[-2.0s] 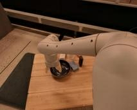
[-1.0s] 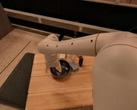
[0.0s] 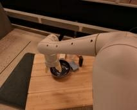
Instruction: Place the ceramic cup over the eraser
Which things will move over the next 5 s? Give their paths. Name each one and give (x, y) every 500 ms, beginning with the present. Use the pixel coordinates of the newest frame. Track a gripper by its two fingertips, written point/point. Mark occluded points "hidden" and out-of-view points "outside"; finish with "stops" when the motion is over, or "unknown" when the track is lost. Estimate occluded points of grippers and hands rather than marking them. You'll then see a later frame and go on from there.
robot's right gripper: (48, 72)/(61, 71) (57, 57)/(69, 55) (62, 50)/(75, 48) (66, 50)/(78, 47) (67, 46)/(77, 43) (69, 45)/(78, 42) (67, 47)/(76, 44) (68, 50)/(76, 47) (67, 51)/(75, 49) (68, 52)/(74, 50) (72, 50)/(72, 50)

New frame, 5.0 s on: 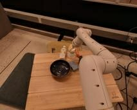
white ceramic cup: (72, 53) (73, 44) (75, 36) (77, 40) (82, 52) (84, 53) (84, 52) (83, 54) (82, 55) (82, 57) (82, 59)
robot's right gripper: (72, 50)/(72, 50) (74, 41)/(75, 41) (73, 33)/(73, 32) (75, 36)/(76, 36) (81, 47)/(82, 47) (84, 49)/(84, 49) (84, 48)/(85, 48) (83, 49)/(84, 49) (83, 51)/(83, 51) (83, 52)/(83, 52) (84, 54)/(85, 54)

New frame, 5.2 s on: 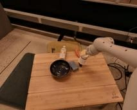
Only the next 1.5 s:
robot's right gripper: (84, 55)/(85, 55) (81, 57)/(86, 57) (79, 57)/(87, 57) (78, 56)/(86, 56)

